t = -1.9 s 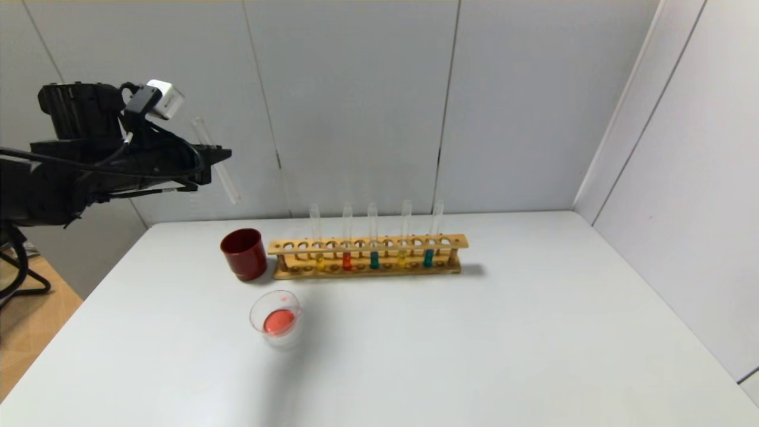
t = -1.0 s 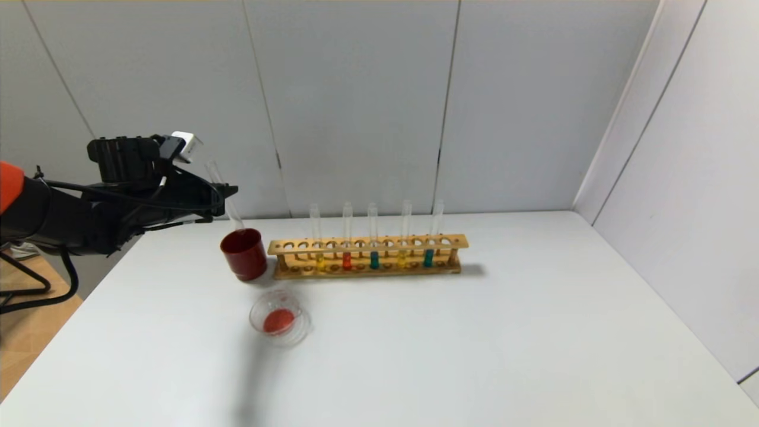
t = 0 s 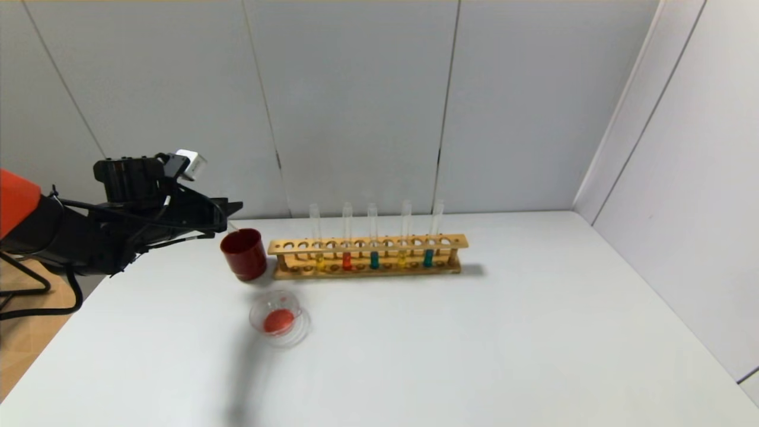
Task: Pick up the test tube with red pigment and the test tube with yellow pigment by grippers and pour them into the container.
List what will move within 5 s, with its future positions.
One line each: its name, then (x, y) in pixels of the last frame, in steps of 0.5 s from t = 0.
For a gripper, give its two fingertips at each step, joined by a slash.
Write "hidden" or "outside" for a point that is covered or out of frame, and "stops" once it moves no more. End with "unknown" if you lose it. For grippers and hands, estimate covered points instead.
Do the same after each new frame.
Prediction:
empty clear test tube: (230, 225) (228, 237) (225, 247) (225, 247) (225, 247) (225, 247) (225, 247) (225, 247) (225, 247) hidden hidden
robot's left gripper: (228, 203)/(240, 206) (214, 196)/(250, 204) (202, 180)/(243, 195) (165, 221)/(213, 232) (140, 244)/(195, 247) (111, 228)/(174, 229) (81, 222)/(150, 224) (118, 221)/(181, 227) (174, 207)/(228, 217) (213, 225)/(261, 234) (237, 226)/(281, 236)

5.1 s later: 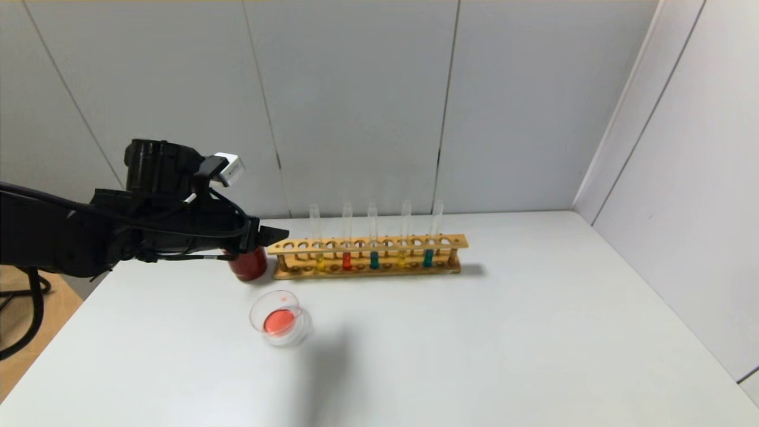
robot's left gripper: (240, 224)/(285, 234) (267, 218)/(309, 231) (280, 222)/(320, 235) (286, 219)/(324, 232) (294, 220)/(332, 233) (297, 221)/(335, 234) (298, 224)/(335, 236) (300, 225)/(337, 237) (310, 229)/(329, 236) (321, 230)/(326, 232) (320, 227)/(326, 229)

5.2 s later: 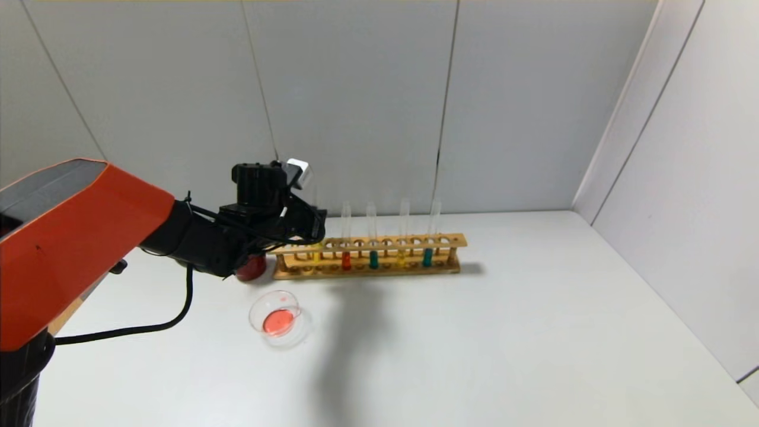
test tube with yellow pigment: (315, 224) (307, 186) (293, 149) (270, 143) (240, 167) (209, 230) (209, 251) (209, 245) (210, 242) (211, 241) (213, 235)
robot's left gripper: (314, 212)/(320, 213) (312, 172)/(318, 174) (301, 136)/(308, 137) (275, 103)/(284, 105) (253, 146)/(262, 152) (221, 213)/(227, 220) (224, 239)/(229, 248) (228, 232)/(230, 242) (226, 234)/(228, 244) (227, 236)/(228, 246) (229, 230)/(229, 240)

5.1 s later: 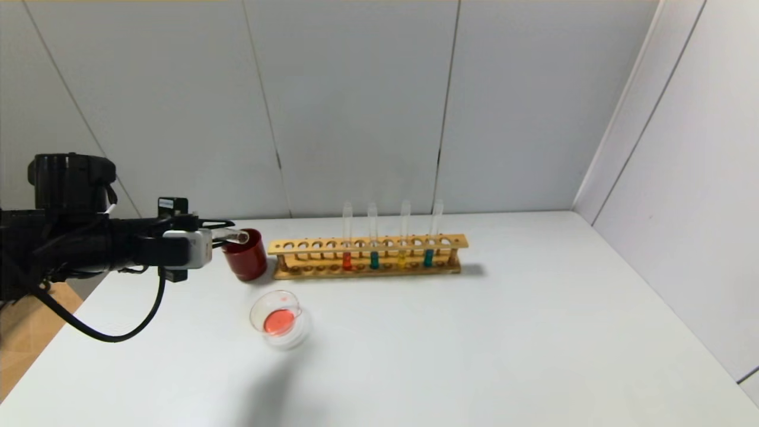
test tube with yellow pigment: (213, 234) (217, 238) (218, 237) (220, 236) (226, 230) (236, 227) (242, 223) stops
robot's left gripper: (230, 230)/(230, 239) (233, 237)/(233, 246) (236, 237)/(235, 246) (236, 236)/(235, 245) (239, 231)/(238, 239) (253, 231)/(252, 239) (257, 223)/(256, 231) stops

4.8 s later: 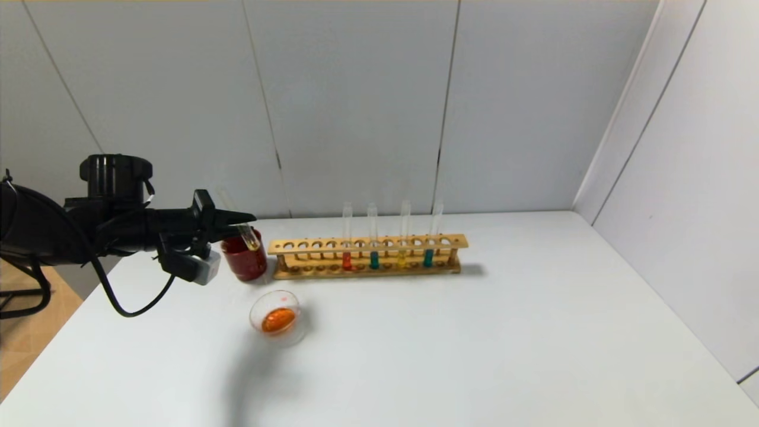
test tube with yellow pigment: (238, 219) (238, 215) (238, 211) (238, 207) (238, 204) (241, 192) (240, 178) (236, 165) (231, 157) (212, 175) (226, 162)
robot's left gripper: (252, 222)/(250, 229) (252, 222)/(251, 228) (252, 216)/(250, 223) (252, 211)/(250, 217) (252, 209)/(250, 215) (254, 199)/(252, 205) (254, 187)/(252, 193) (251, 167)/(249, 172) (250, 168)/(248, 173) (223, 170)/(223, 178) (234, 158)/(239, 164)

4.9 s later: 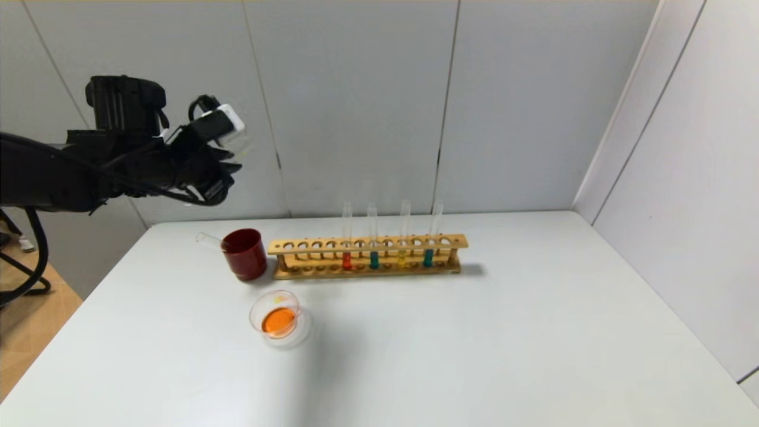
test tube with yellow pigment: (224, 161) (237, 168) (230, 173) (227, 184) (236, 196) (241, 203) (246, 213) (251, 223) (255, 230) stops
robot's left gripper: (232, 164)/(237, 171) (245, 151)/(252, 153) (237, 157)/(244, 159) (230, 167)/(237, 168) (238, 179)/(245, 180) (244, 189)/(250, 189) (248, 191)/(254, 192) (247, 195)/(254, 196) (233, 196)/(259, 198) (220, 183)/(262, 185) (169, 142)/(222, 144)

